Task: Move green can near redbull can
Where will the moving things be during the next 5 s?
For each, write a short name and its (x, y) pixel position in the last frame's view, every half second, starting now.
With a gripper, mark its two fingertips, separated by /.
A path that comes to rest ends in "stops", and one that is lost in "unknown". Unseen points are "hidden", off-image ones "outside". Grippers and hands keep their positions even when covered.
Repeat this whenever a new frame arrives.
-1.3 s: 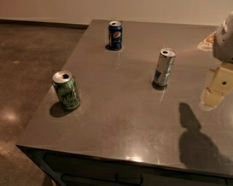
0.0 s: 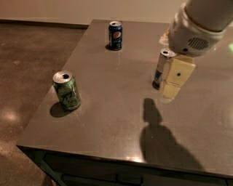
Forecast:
green soda can: (67, 90) (67, 90) (67, 90) (67, 90) (67, 90) (67, 90) (67, 90) (66, 91) (72, 85) (96, 71) (123, 64)
robot gripper: (166, 100)/(162, 41) (128, 100)/(128, 41) (101, 103)/(105, 46) (83, 108)/(90, 51) (74, 110)/(82, 55) (64, 113)/(75, 58) (59, 109)/(68, 66) (58, 102)/(64, 78) (65, 92)/(70, 75) (88, 77)/(92, 61) (115, 69)/(118, 53)

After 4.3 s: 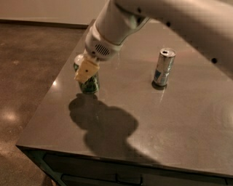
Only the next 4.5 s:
green soda can: (87, 74) (114, 66) (137, 65) (154, 67) (166, 68) (173, 71) (180, 73) (181, 75) (182, 77) (183, 78)
slim Red Bull can: (165, 67) (165, 67) (165, 67) (165, 67) hidden (169, 66) (171, 66) stops
robot gripper: (79, 80)/(83, 64) (106, 71)/(109, 56) (129, 70)/(130, 55) (146, 71)/(146, 56) (157, 71)/(158, 57) (164, 73)/(165, 59) (171, 74)/(172, 61) (173, 77)/(174, 63) (174, 78)/(175, 64) (171, 82)/(174, 61)

